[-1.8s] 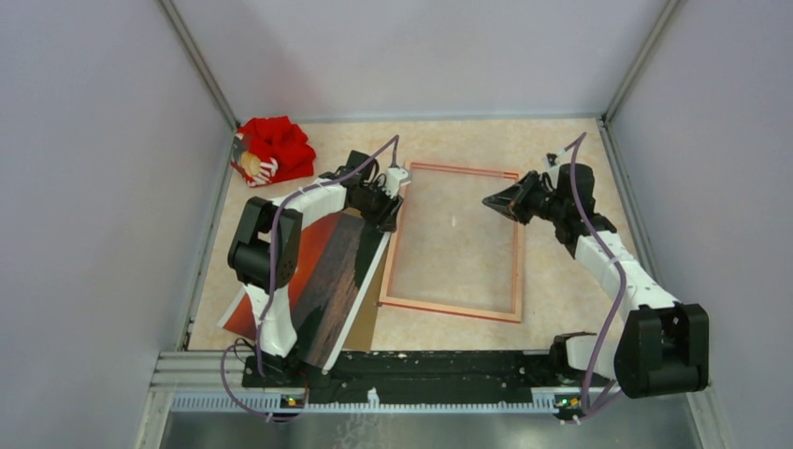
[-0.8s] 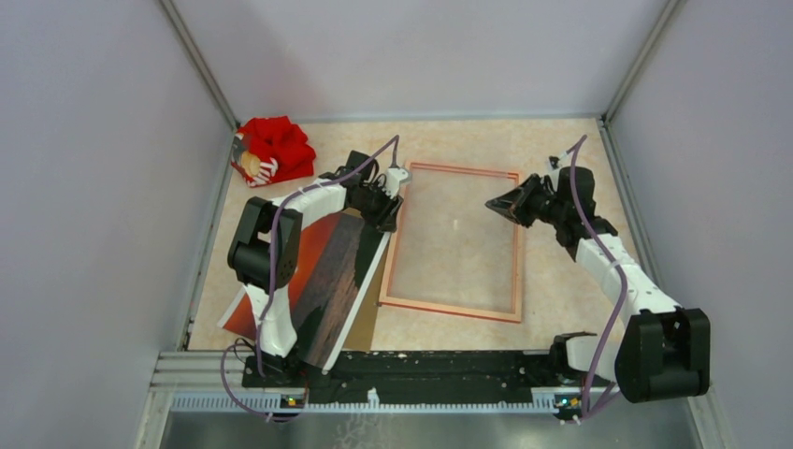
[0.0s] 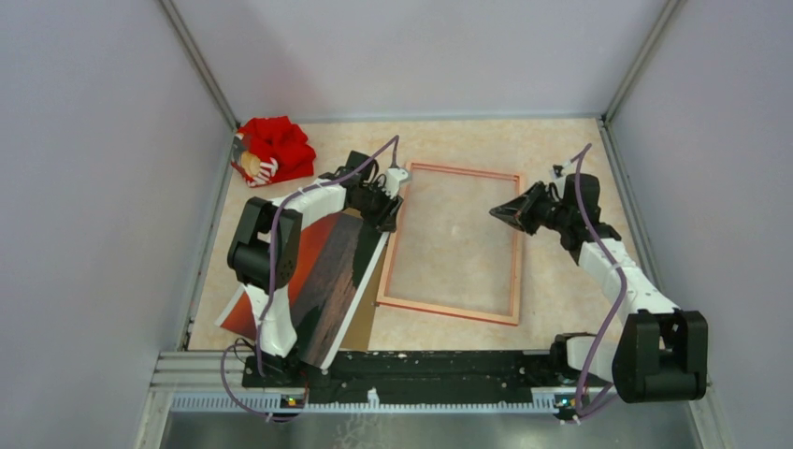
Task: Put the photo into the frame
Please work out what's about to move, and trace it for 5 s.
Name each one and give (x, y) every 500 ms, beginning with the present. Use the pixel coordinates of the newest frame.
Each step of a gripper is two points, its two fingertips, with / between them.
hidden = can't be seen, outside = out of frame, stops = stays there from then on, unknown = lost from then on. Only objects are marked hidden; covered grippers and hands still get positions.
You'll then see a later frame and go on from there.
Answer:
clear pane: (451, 233) (450, 234) (449, 240) (448, 244) (448, 250) (449, 249) (451, 241) (448, 234) (445, 233) stops
robot's right gripper: (491, 211)/(491, 211) (490, 212)/(490, 212) (490, 224)/(490, 224) (493, 232)/(493, 232) (493, 244)/(493, 244) (497, 246)/(497, 246) (497, 222)/(497, 222) (486, 207)/(486, 207) (483, 208)/(483, 208) (478, 210)/(478, 210) (474, 208)/(474, 208)

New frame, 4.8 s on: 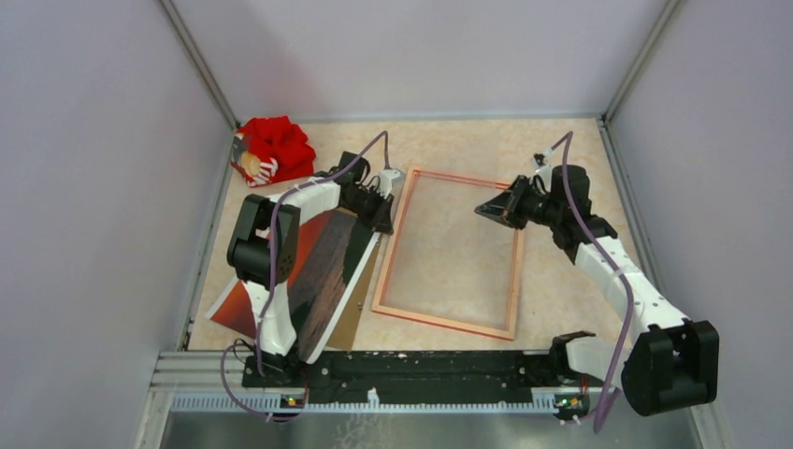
clear pane: (442, 233) (438, 230) (434, 227) (430, 225) (426, 222) (425, 221) (427, 223) (441, 239) (445, 247) (448, 252) (450, 253)
robot's right gripper: (477, 209)/(477, 209) (471, 206)/(471, 206) (464, 201)/(464, 201) (455, 197)/(455, 197) (448, 195)/(448, 195) (447, 192)/(447, 192) (449, 195)/(449, 195) (479, 218)/(479, 218) (486, 232)/(486, 232) (490, 242)/(490, 243) (481, 247)/(499, 256)

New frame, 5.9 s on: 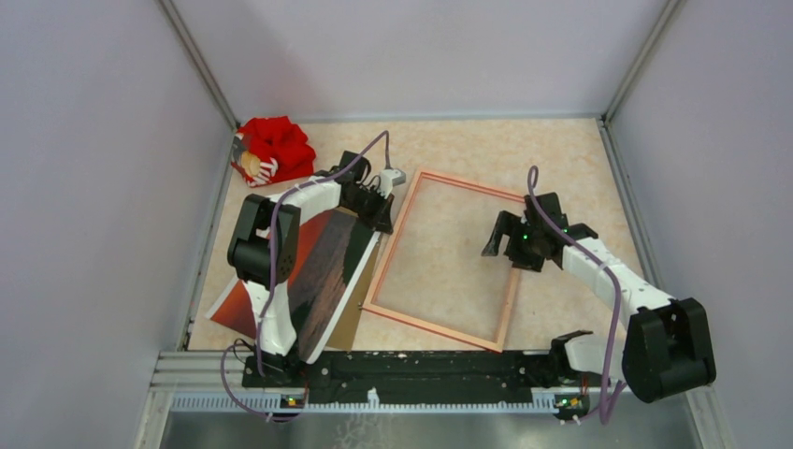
wooden picture frame: (452, 256) (452, 256) (452, 256) (452, 256) (452, 256) (452, 256) (453, 255) (460, 253) (464, 246) stops
clear pane: (452, 256) (452, 256) (452, 256) (452, 256) (452, 256) (452, 256) (453, 255) (460, 253) (464, 246) stops
robot's left gripper: (393, 232)/(393, 232) (393, 232)/(393, 232) (393, 232)/(393, 232) (393, 233)/(393, 233) (394, 233)/(394, 233) (392, 230)/(392, 230) (383, 247)/(383, 247) (391, 258)/(391, 258) (396, 241)/(397, 241) (302, 197)/(313, 204) (224, 232)/(237, 238)
robot's right gripper: (485, 253)/(513, 264) (493, 250)/(521, 262) (512, 229)/(521, 234) (512, 244)/(515, 245) (510, 247)/(513, 248) (512, 218)/(536, 231) (513, 237)/(536, 255) (510, 215)/(529, 235) (517, 188)/(535, 208) (446, 185)/(470, 198) (369, 269)/(393, 274)

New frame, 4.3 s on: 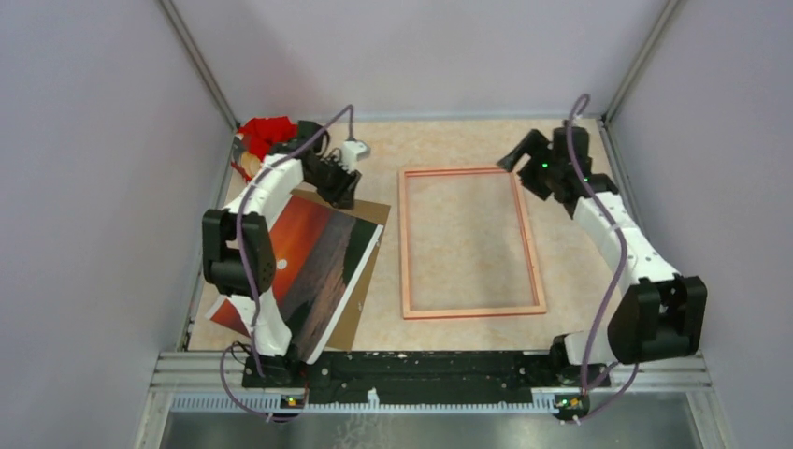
sunset photo: (297, 274) (297, 274) (297, 274) (299, 271) (305, 264) (316, 257) (316, 256) (314, 254) (331, 246) (457, 160) (529, 180)
brown backing board: (315, 264) (315, 264) (315, 264) (312, 261) (310, 253) (317, 246) stops
robot's left gripper: (345, 199)/(354, 207) (236, 226)/(249, 232) (215, 253)/(225, 259) (225, 266)/(232, 270) (249, 258)/(254, 261) (253, 258)/(258, 260) (256, 258)/(260, 260) stops
robot's right gripper: (501, 164)/(523, 182) (378, 251)/(403, 257) (360, 279)/(383, 285) (344, 268)/(366, 277) (353, 237)/(371, 250) (359, 237)/(375, 250) (355, 234)/(370, 244) (345, 236)/(356, 243) (364, 239)/(364, 239) (494, 139)/(494, 139) (507, 178)/(507, 178)

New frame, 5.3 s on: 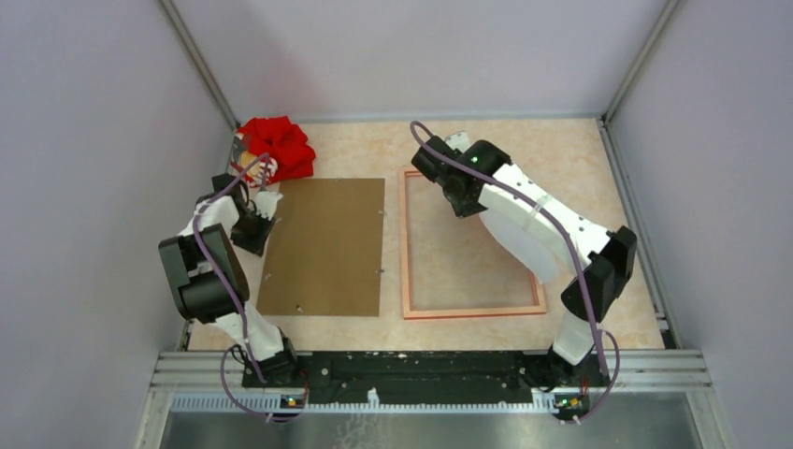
sunset photo: (518, 221) (481, 238) (465, 241) (480, 239) (482, 239) (473, 239) stops
robot's right gripper: (480, 207)/(480, 207) (432, 220)/(432, 220) (424, 218)/(424, 218) (445, 220)/(445, 220) (443, 219)/(444, 220) (428, 228)/(451, 233) (419, 225)/(451, 230) (427, 210)/(453, 215) (478, 176)/(480, 177) (473, 184)/(474, 185) (475, 185)/(476, 186)

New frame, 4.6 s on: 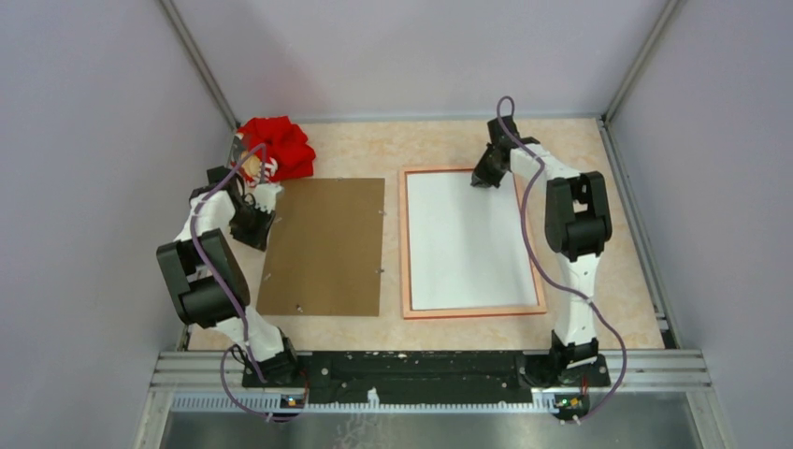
brown backing board: (322, 246) (322, 246) (322, 246) (322, 246) (322, 246) (321, 246) (308, 231) (299, 221) (296, 217) (310, 225) (346, 227)
robot's right gripper: (474, 185)/(475, 185) (472, 182)/(477, 185) (383, 194)/(404, 200) (373, 230)/(395, 236) (367, 238)/(387, 246) (362, 237)/(378, 248) (348, 218)/(359, 230) (314, 196)/(318, 207) (298, 192)/(302, 204) (332, 214)/(336, 218) (377, 238)/(377, 238)

